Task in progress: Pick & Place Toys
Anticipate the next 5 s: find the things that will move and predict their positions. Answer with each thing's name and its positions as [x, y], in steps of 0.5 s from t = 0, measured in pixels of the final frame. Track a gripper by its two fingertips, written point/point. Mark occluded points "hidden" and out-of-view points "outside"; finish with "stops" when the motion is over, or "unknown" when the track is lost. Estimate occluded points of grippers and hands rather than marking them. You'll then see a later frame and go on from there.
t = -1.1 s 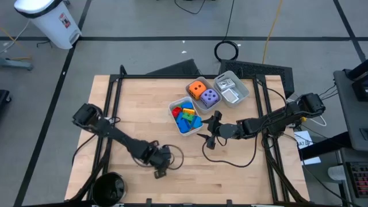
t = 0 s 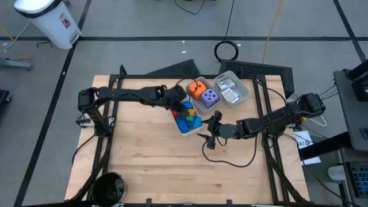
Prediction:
robot's left gripper: [182, 104]/[186, 109] [175, 109]/[177, 116] [141, 113]/[141, 121] [147, 127]/[146, 135] [142, 126]/[141, 134] stops
robot's right gripper: [197, 133]/[200, 122] [206, 132]/[209, 121] [232, 132]/[232, 121] [235, 131]/[234, 119] [236, 131]/[235, 120] [232, 134]/[231, 123] stops

